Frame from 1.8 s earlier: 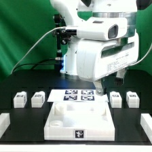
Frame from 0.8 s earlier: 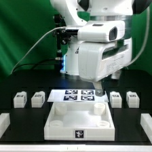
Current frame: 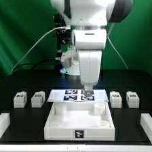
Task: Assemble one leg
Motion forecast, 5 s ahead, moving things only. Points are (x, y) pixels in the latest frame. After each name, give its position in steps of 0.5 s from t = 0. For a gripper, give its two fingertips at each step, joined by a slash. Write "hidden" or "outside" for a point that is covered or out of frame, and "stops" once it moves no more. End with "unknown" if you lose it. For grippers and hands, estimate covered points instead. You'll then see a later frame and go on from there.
white square tabletop: (79, 122) (79, 122) (79, 124) (80, 124) (84, 125) (99, 127) (111, 129) (116, 130) stops
gripper: (89, 94)/(87, 86) (83, 111)/(82, 101) (82, 112)/(82, 106) (82, 110)/(82, 109) (82, 110)/(82, 109) (95, 112)/(94, 111) (110, 118)/(110, 117) (112, 119)/(111, 116) (113, 123)/(110, 112) (112, 123)/(110, 112) (113, 114)/(114, 104)

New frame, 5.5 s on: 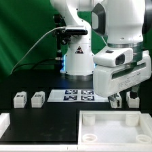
white table leg with markers: (133, 100) (133, 100) (133, 100) (133, 100) (133, 100) (133, 99) (134, 99) (134, 98) (132, 82) (133, 84) (143, 80)
gripper: (118, 106)/(132, 99) (131, 99)/outside (129, 97)/(150, 95) (127, 95)/(147, 94) (126, 99)/(145, 99) (128, 100)/(144, 100) (132, 100)/(140, 100) (132, 100)/(140, 100) (130, 86)/(140, 85) (126, 80)/(137, 79) (133, 78)/(147, 76)

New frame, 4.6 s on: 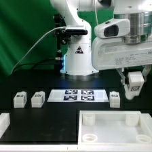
white table leg with markers: (134, 85) (142, 81) (141, 92) (147, 112) (145, 118) (145, 122) (146, 122) stops
gripper: (127, 82)/(139, 81) (135, 77)/(148, 75) (133, 93)/(146, 91) (139, 105)/outside (137, 113)/(151, 111) (137, 118)/(151, 116) (134, 119)/outside (129, 119)/outside (129, 119)/outside (129, 104)/outside (128, 109)/outside

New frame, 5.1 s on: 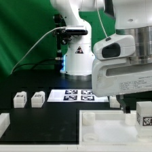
gripper: (129, 111)/outside (137, 113)/outside (137, 113)/outside (136, 112)/(146, 116) (135, 110)/(148, 118) (134, 113)/outside (127, 120)/outside (137, 119)/(151, 121) (141, 116)/(146, 122) (139, 115)/(148, 125) (134, 115)/outside

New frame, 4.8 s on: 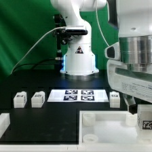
gripper: (136, 114)/outside (130, 117)/outside (138, 118)/outside (140, 116)/(147, 122) (140, 114)/(145, 123) (135, 115)/outside (129, 117)/outside (138, 118)/outside (143, 117)/(147, 123) (145, 116)/(144, 124) (141, 116)/outside

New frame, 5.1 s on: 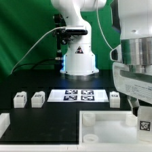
gripper: (139, 116)/outside (130, 118)/outside (138, 119)/outside (140, 119)/(143, 125) (143, 118)/(141, 125) (142, 115)/outside (132, 118)/outside (139, 120)/outside (141, 119)/(146, 126) (145, 118)/(144, 126) (144, 115)/outside

